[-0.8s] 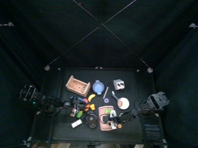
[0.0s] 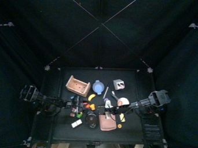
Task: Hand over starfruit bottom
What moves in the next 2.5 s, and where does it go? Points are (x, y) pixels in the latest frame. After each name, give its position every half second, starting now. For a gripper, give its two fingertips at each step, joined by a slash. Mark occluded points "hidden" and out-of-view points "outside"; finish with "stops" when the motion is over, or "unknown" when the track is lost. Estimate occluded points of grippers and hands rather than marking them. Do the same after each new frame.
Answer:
green starfruit bottom piece: (101, 108) (98, 103) (98, 102) stops
robot's left gripper: (90, 102)/(89, 109) (91, 98)/(93, 103) (94, 98)/(96, 103) (96, 99)/(98, 104) (97, 98)/(98, 102) (97, 98)/(98, 102)
robot's right gripper: (101, 113)/(101, 106) (98, 107)/(98, 100) stops

